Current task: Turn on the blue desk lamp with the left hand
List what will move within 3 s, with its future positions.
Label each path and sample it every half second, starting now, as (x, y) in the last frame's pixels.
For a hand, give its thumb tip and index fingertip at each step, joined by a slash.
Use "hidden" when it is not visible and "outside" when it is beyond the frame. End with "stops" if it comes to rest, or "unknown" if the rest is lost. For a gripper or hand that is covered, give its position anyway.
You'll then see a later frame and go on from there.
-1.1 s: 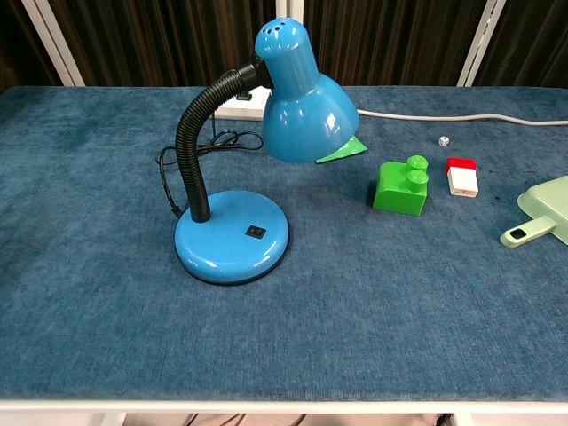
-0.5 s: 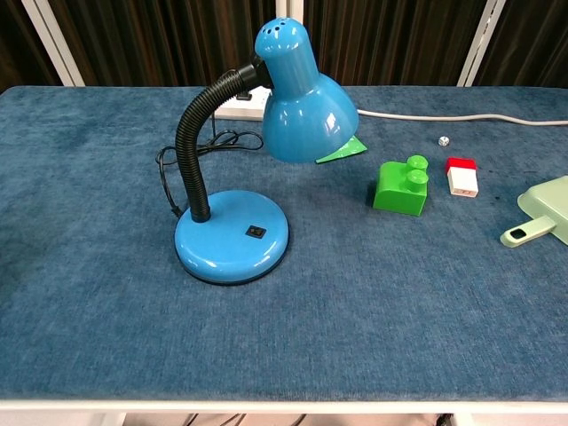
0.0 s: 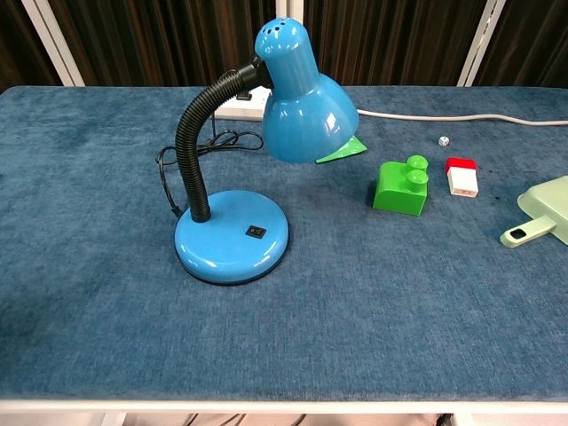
left robot hand: outside (61, 299)/(131, 219) (149, 301)/(221, 232) (178, 298)/(244, 234) (192, 290)/(256, 232) (199, 292)/(261, 235) (200, 301)/(264, 237)

